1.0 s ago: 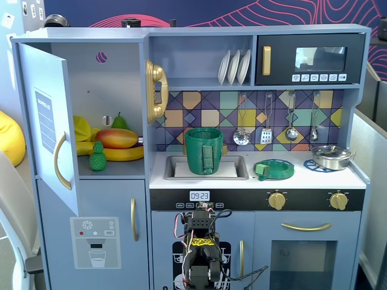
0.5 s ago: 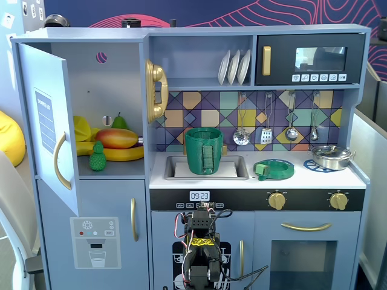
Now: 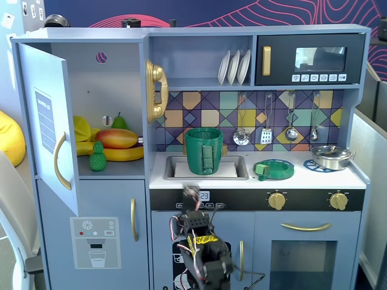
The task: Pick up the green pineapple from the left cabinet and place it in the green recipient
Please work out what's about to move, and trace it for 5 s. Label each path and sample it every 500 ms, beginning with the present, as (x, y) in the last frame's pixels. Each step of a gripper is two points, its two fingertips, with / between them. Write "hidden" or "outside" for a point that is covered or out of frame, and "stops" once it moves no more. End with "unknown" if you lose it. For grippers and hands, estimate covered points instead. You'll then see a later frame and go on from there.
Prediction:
green toy pineapple: (97, 157) (97, 157) (97, 157) (97, 157) (97, 157) (97, 157) (97, 157) (100, 157) (124, 147) hidden hidden
gripper: (185, 227)/(185, 227) (142, 168)/(132, 172) (120, 154)/(102, 161) (117, 151)/(96, 158) (115, 149)/(93, 155) (111, 149)/(90, 155) (104, 147)/(82, 153) (102, 150)/(96, 152) (123, 135)/(119, 139) (157, 124)/(153, 128) (196, 111)/(191, 112)

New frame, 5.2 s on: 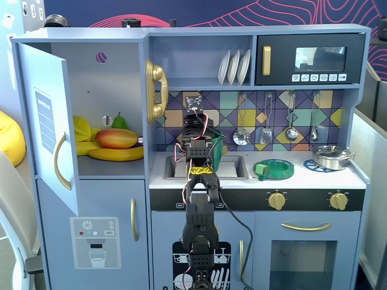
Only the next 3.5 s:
gripper: (202, 107)/(197, 108) (208, 112)/(203, 113) (208, 109)/(188, 109) (200, 122)/(177, 123) (204, 186)/(183, 184) (208, 245)/(190, 243) (208, 264)/(208, 264) (208, 264)/(204, 264)

